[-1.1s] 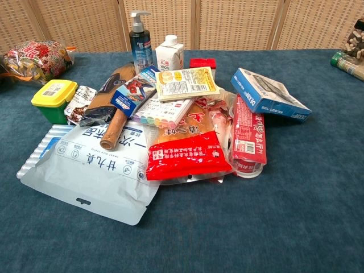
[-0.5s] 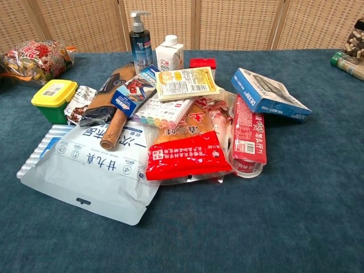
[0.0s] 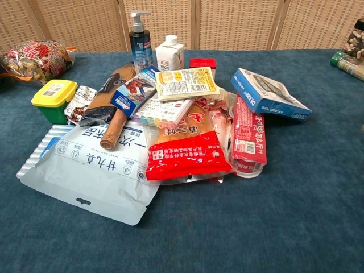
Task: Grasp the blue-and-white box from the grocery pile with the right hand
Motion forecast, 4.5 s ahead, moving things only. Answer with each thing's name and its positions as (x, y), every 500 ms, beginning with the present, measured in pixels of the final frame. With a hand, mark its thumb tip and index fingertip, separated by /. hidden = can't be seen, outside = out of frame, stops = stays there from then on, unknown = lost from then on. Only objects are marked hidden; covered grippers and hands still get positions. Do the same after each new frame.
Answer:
blue-and-white calculator box: (271, 95) (271, 95) (271, 95) (271, 95) (271, 95) (271, 95) (271, 95) (270, 97) (279, 89) (294, 65)
right robot hand: outside (315, 131)/(316, 58) (287, 131)/(289, 67) (275, 127)/(280, 68) (272, 122)/(279, 66) (266, 123)/(273, 67) (263, 118)/(270, 65) (261, 118)/(264, 79) (268, 96)/(277, 68) (278, 54)/(292, 26)

